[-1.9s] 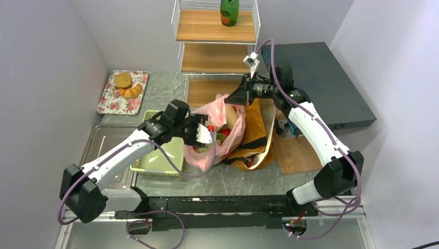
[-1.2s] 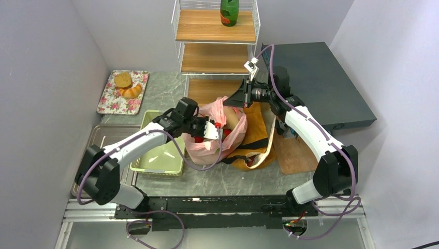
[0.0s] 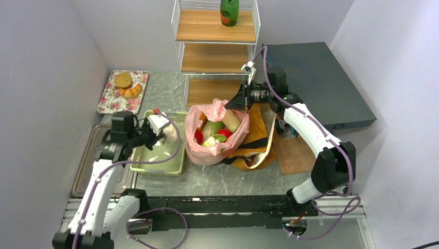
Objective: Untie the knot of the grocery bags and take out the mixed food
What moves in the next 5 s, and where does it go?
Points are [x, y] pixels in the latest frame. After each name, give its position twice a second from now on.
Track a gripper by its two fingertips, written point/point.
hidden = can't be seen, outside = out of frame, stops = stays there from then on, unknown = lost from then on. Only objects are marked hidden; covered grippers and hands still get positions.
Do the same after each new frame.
pink plastic bag: [216, 133] [214, 136] [212, 138] [211, 141] [211, 140] [213, 136] stops
white mushroom cluster: [165, 133] [163, 147] [162, 157] stops
cauliflower: [213, 141] [211, 147] [208, 151] [206, 155] [204, 155] [197, 133] [179, 125] [166, 133] [171, 129] stops
white radish with leaves: [231, 120] [228, 123] [225, 125] [223, 125] [225, 125] [228, 124] [229, 122] [229, 122] [227, 122] [225, 124] [225, 126]
pale green cabbage: [211, 131] [213, 132] [214, 132] hidden hidden [209, 136] [207, 136] [207, 137] [206, 139] stops
robot's left gripper: [164, 134]/[164, 134] [171, 109]/[178, 131] [210, 141]/[207, 155] [212, 147]/[207, 167] [208, 157]/[208, 157] [206, 136]/[206, 136] [165, 122]/[165, 122] [154, 118]/[167, 131] [195, 125]/[196, 137] [221, 126]/[216, 141] [230, 118]/[223, 132]
robot's right gripper: [224, 107]/[224, 107] [217, 108]/[217, 108] [212, 112]/[212, 112] [212, 113]/[212, 113] [213, 115]/[213, 115] [217, 116]/[217, 116] [221, 110]/[221, 110] [220, 108]/[220, 108] [215, 110]/[215, 110] [215, 111]/[215, 111] [211, 114]/[211, 114]

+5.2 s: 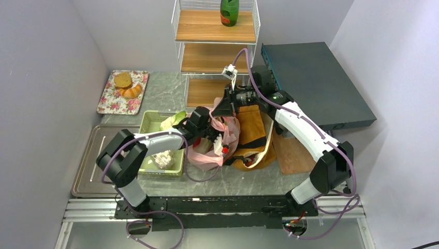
white radish with leaves: [224, 127] [225, 129] [221, 132] [216, 127] [166, 122] [150, 135] [145, 142] stops
green cucumber: hidden hidden hidden [202, 150] [202, 148] [201, 153] [200, 157] hidden hidden [180, 146] [174, 142]
pale green cabbage: [205, 141] [204, 142] [205, 140] [208, 137] [210, 132] stops
robot's left gripper: [233, 117]/[225, 129] [222, 120]/[218, 128] [214, 122]/[212, 134] [219, 111]/[218, 126] [153, 108]/[162, 113] [140, 139]/[157, 145] [193, 125]/[196, 135] [194, 149]/[197, 164] [199, 139]/[200, 144] [171, 139]/[172, 145] [148, 148]/[152, 152]
robot's right gripper: [211, 114]/[211, 114] [219, 109]/[219, 109] [222, 105]/[222, 105] [221, 104]/[221, 104] [221, 104]/[221, 104] [212, 108]/[212, 108] [212, 108]/[212, 108] [212, 112]/[212, 112] [213, 113]/[213, 113] [217, 107]/[217, 107] [220, 106]/[220, 106]

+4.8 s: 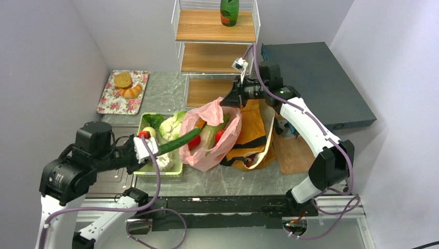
pink plastic bag: [210, 136] [208, 138] [207, 141] [206, 143] [205, 144] [206, 143] [206, 142] [204, 143] [202, 144] [205, 146] [208, 147]
green cucumber: [177, 142] [170, 142] [162, 142] [156, 142] stops
round red fruit: [193, 142] [193, 142] [192, 143] [192, 144] hidden hidden [192, 139] [179, 150] [168, 161] stops
pale green cabbage: [213, 133] [211, 135] [210, 137] [209, 138] [209, 139] [210, 137] [210, 136] [207, 138] [204, 139] [207, 143] [212, 144]
orange carrot: [200, 127] hidden hidden hidden hidden hidden [201, 132] [197, 137] [193, 143] hidden hidden
robot's left gripper: [156, 150]/[158, 156] [149, 142]/[153, 144] [143, 138]/[161, 145] [192, 137]/[192, 150] [198, 133]/[193, 153] [199, 135]/[195, 149] [173, 105]/[179, 124] [168, 148]/[171, 162] [165, 124]/[169, 150] [197, 156]/[196, 161] [208, 157]/[203, 174]
robot's right gripper: [220, 104]/[220, 104] [219, 106]/[219, 106] [212, 105]/[212, 105] [204, 115]/[204, 115] [202, 117]/[202, 117] [205, 114]/[205, 114] [211, 114]/[211, 114] [212, 113]/[212, 113] [203, 107]/[203, 107] [205, 130]/[205, 130] [212, 132]/[212, 132]

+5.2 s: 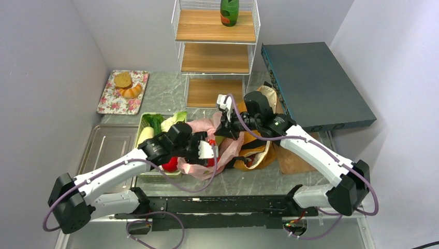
pink plastic bag: [210, 147] [212, 142] [210, 141] [210, 143] [212, 143] [213, 139] [213, 139] [213, 140] [213, 138] [215, 148] [212, 146]
robot's left gripper: [204, 142]/[205, 158] [204, 141]/[208, 157] [208, 144]/[208, 144] [206, 125]/[206, 125] [210, 143]/[211, 153] [209, 135]/[212, 147] [210, 146]/[210, 146] [208, 133]/[209, 139] [210, 151]/[207, 161] [218, 167]/[211, 178] [205, 149]/[202, 168]
robot's right gripper: [214, 133]/[214, 133] [219, 111]/[219, 111] [214, 107]/[214, 107] [217, 118]/[217, 118] [218, 116]/[218, 116] [217, 110]/[217, 110] [218, 109]/[218, 109] [221, 111]/[221, 111] [217, 93]/[217, 93] [217, 116]/[217, 116] [217, 130]/[217, 130]

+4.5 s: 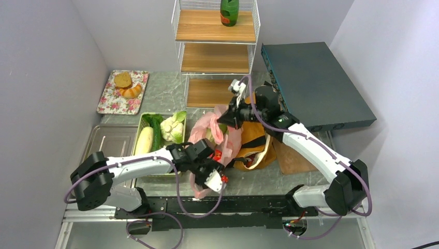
pink plastic bag: [215, 149] [211, 146] [213, 148] [214, 151] [211, 148] [206, 144] [197, 140] [196, 139] [212, 147] [219, 153] [219, 153]
round red fruit: [216, 155] [215, 157] [215, 158] hidden hidden [192, 125] [175, 135] [164, 136] [168, 136] [169, 136] [160, 132]
robot's left gripper: [216, 170]/[208, 182] [203, 146]/[201, 165] [207, 156]/[201, 174] [219, 155]/[211, 172] [215, 148]/[211, 162] [196, 128]/[199, 144] [162, 120]/[174, 130] [155, 128]/[171, 141] [148, 115]/[165, 130] [158, 129]/[171, 140] [163, 140]/[172, 146]
robot's right gripper: [217, 120]/[217, 120] [216, 131]/[216, 131] [217, 133]/[217, 133] [223, 137]/[223, 137] [223, 137]/[223, 137] [224, 138]/[224, 138] [223, 135]/[223, 135] [220, 120]/[220, 120] [232, 115]/[232, 115] [235, 114]/[235, 114] [235, 115]/[235, 115]

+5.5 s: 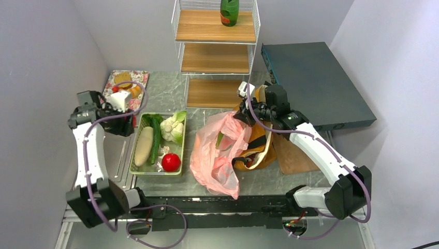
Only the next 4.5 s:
round red fruit: [171, 162] [171, 162] [171, 162] [170, 161] [165, 148] [130, 161] hidden [118, 173] stops
round red fruit: [130, 123] [113, 145] [112, 134] [110, 136] hidden [111, 133] [111, 134] [113, 138] [111, 135] [111, 135]
robot's left gripper: [121, 127]/[133, 131] [104, 143]/[119, 144] [120, 111]/[134, 124] [177, 151]/[177, 170] [171, 149]/[174, 163] [116, 152]/[129, 158] [110, 164]/[125, 172] [134, 110]/[147, 130] [216, 137]/[217, 140] [208, 135]/[212, 140]
robot's right gripper: [234, 116]/[234, 116] [234, 116]/[234, 116] [234, 116]/[234, 116] [236, 120]/[236, 120] [234, 123]/[234, 123] [230, 119]/[230, 119] [226, 115]/[226, 115] [221, 114]/[221, 114] [218, 110]/[218, 110] [222, 108]/[222, 108]

